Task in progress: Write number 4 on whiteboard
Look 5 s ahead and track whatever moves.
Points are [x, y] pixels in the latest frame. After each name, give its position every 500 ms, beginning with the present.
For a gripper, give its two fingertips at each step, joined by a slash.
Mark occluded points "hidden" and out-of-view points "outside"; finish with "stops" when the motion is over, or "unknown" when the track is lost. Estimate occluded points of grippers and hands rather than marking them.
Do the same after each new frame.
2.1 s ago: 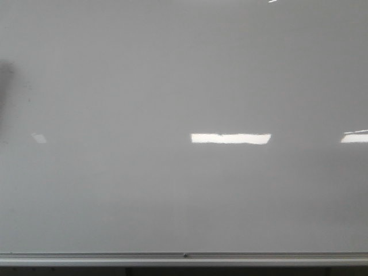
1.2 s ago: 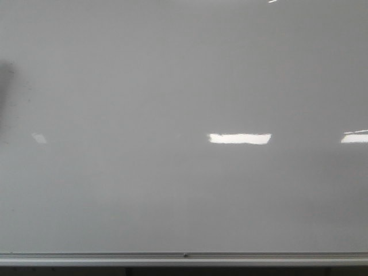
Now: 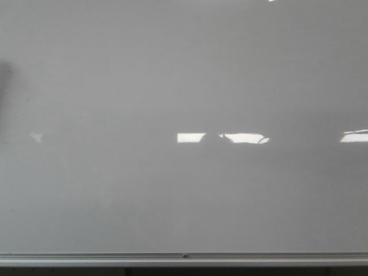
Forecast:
whiteboard marker with taped grip: hidden hidden hidden hidden hidden hidden hidden hidden hidden [12, 87] [63, 114]
robot's left gripper: outside outside outside outside outside outside outside outside outside outside/[0, 121] [72, 151]/[72, 157]

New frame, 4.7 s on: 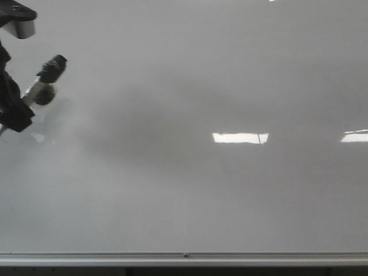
whiteboard marker with taped grip: [32, 94] [77, 122] [117, 145] [123, 139] [127, 136] [131, 133] [180, 124] [276, 69] [314, 20] [306, 2] [295, 9]
robot's left gripper: [17, 119]/[22, 123] [81, 165]/[77, 171] [88, 177]/[83, 185] [94, 170]/[89, 178] [98, 166]/[95, 174] [104, 164]/[101, 172] [123, 132]/[118, 169] [124, 131]/[119, 169] [122, 147]/[122, 148] stops
robot's right gripper: outside outside outside [245, 40]/[259, 36] [149, 113]/[171, 98] [152, 121]/[160, 116] [180, 111]/[187, 107] [326, 44]/[333, 44] [352, 16]/[361, 17] outside outside

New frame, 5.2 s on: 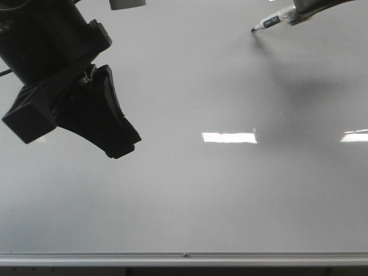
whiteboard marker with taped grip: [290, 13] [262, 40] [283, 43] [317, 14] [310, 9] [305, 33] [287, 60] [194, 52] [165, 37] [150, 35] [108, 24]
robot's left gripper: [122, 147]/[122, 147] [122, 147]/[122, 147] [122, 147]/[122, 147] [122, 147]/[122, 147] [123, 146]/[123, 146] [123, 146]/[123, 146] [131, 134]/[132, 143] [144, 49]/[152, 74] [148, 60]/[152, 71] [149, 67]/[150, 72] [68, 51]/[71, 54]
robot's right gripper: [302, 6]/[312, 7] [270, 36]/[279, 37] [287, 35]/[297, 37] [350, 2]/[360, 5] outside [320, 41]/[329, 43] [310, 30]/[318, 32] [225, 31]/[232, 32] [199, 16]/[207, 18] [194, 8]/[210, 12] outside

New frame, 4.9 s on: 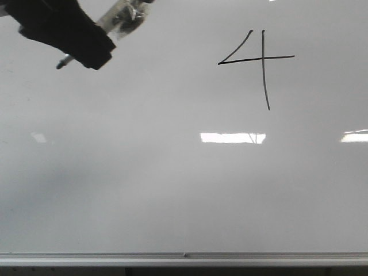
robot's left gripper: [100, 53]/[102, 56] outside outside outside outside outside outside stops

